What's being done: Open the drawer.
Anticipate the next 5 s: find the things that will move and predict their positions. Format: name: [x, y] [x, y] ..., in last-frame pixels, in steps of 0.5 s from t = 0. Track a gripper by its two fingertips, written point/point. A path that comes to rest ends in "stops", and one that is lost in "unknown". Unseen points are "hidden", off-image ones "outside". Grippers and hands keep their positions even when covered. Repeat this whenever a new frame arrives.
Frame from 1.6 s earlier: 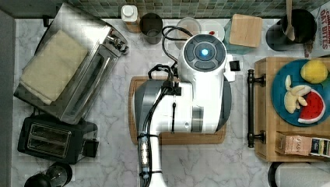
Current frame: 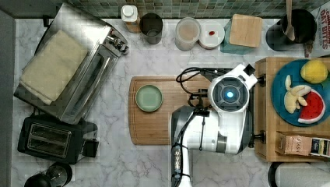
wooden drawer with black handle: [285, 108] [285, 108] [285, 108] [285, 108] [285, 108] [285, 108] [285, 108] [285, 108] [280, 108] [270, 108] [249, 108]
gripper: [233, 94]/[208, 92] [253, 101]/[228, 98] [268, 102]/[242, 100] [265, 106]/[240, 106] [261, 106]/[238, 105] [261, 105]/[238, 104] [256, 105]/[234, 104] [253, 108]/[232, 107] [252, 107]/[231, 104] [239, 107]/[219, 103] [210, 105]/[189, 105]

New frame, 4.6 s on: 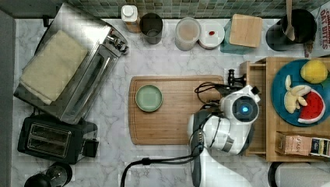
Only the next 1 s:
wooden drawer with black handle: [268, 108] [246, 108] [235, 108]
gripper: [233, 106]/[213, 103] [205, 104]/[185, 105] [198, 105]/[178, 103]

